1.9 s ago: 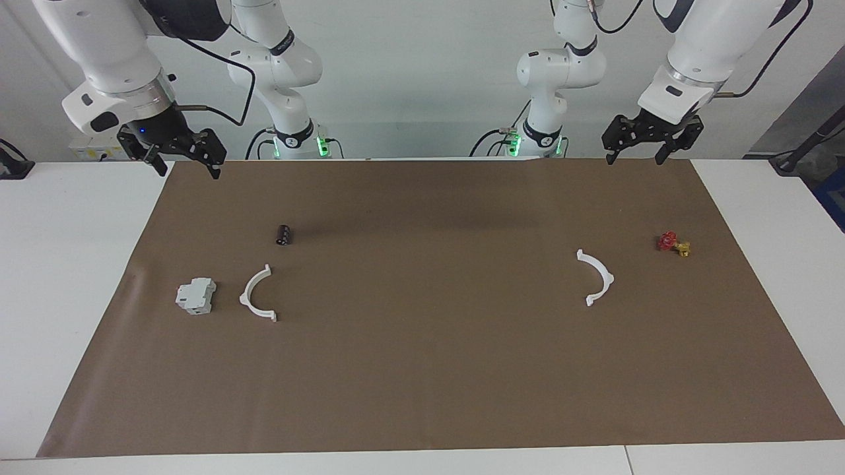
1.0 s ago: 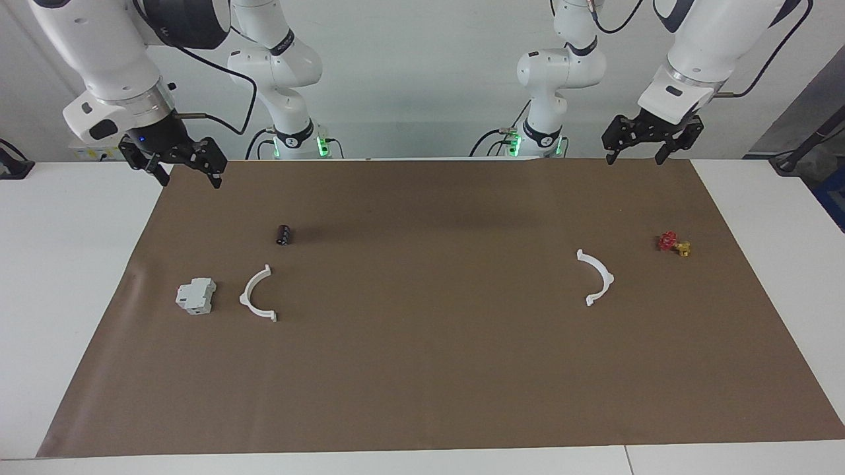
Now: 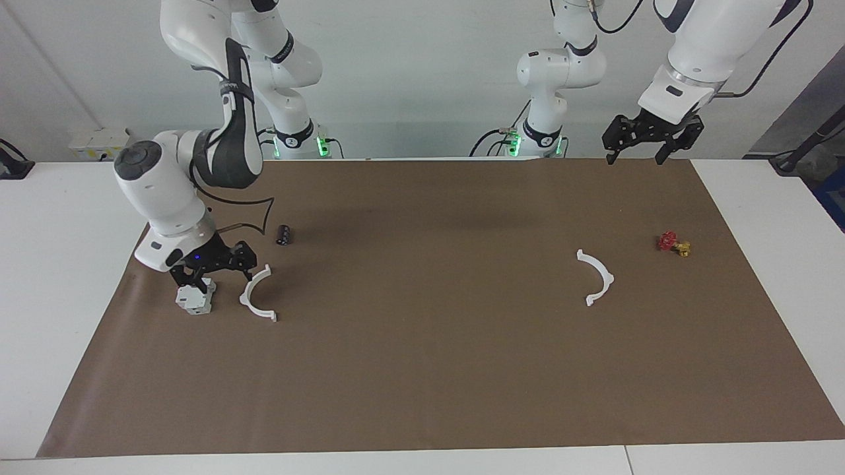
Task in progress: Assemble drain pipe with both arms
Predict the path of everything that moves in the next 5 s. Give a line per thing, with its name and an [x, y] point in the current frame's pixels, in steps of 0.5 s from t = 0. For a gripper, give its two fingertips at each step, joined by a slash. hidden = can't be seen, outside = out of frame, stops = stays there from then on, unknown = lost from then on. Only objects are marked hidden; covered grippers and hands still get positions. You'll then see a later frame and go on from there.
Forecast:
white half-ring pipe clamp: [257, 293] [257, 293] [257, 293] [262, 293] [296, 291] [369, 284] [410, 280] [424, 280] stops
robot's left gripper: [615, 159]/[661, 158] [615, 159]/[661, 158] [615, 159]/[661, 158] [615, 159]/[661, 158] [615, 159]/[661, 158] [615, 159]/[661, 158] [615, 159]/[661, 158] [615, 159]/[661, 158] [615, 158]/[660, 157] [615, 180]/[658, 178] [610, 229]/[648, 226]
robot's right gripper: [205, 288]/[247, 277] [221, 305]/[259, 290] [233, 309]/[260, 296] [242, 306]/[250, 303] [317, 293]/[326, 291] [390, 287]/[398, 286] [410, 285]/[418, 284] [410, 287]/[418, 286] [401, 284]/[432, 277] [329, 264]/[370, 262] [240, 236]/[284, 238]

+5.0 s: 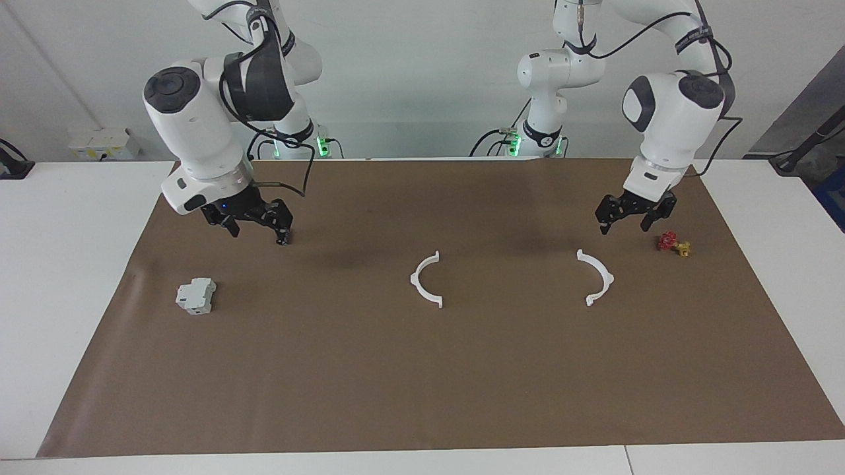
white half-ring pipe clamp: [597, 277] [597, 277] [597, 277] [596, 278] [588, 280] [550, 278] [485, 275] [471, 285] [460, 278] stops
robot's left gripper: [609, 232]/[647, 228] [603, 261]/[636, 254] [594, 278]/[623, 268] [595, 279]/[618, 271] [601, 279]/[607, 278] [537, 275]/[542, 273] [487, 273]/[492, 270] [474, 279]/[479, 276] [465, 272]/[470, 269] stops
robot's right gripper: [238, 234]/[282, 237] [191, 224]/[233, 225] [150, 215]/[195, 214] [141, 174]/[190, 173] [146, 169]/[195, 169] [136, 172]/[188, 170] [138, 173]/[190, 171] [148, 171]/[198, 171] [159, 171]/[209, 173] stops

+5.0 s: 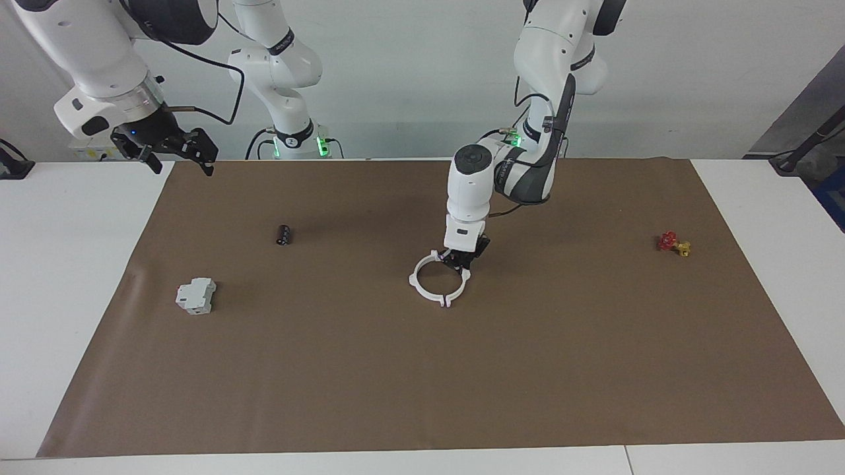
robot's left gripper: [461, 274]/[466, 271] [458, 273]/[464, 270] [457, 273]/[463, 270] [452, 273]/[480, 258] [538, 226]/[576, 213] [634, 188]/[677, 185] [639, 182]/[685, 180] [631, 184]/[673, 185] [630, 186]/[673, 187] [624, 163]/[668, 164] [643, 141]/[688, 141]

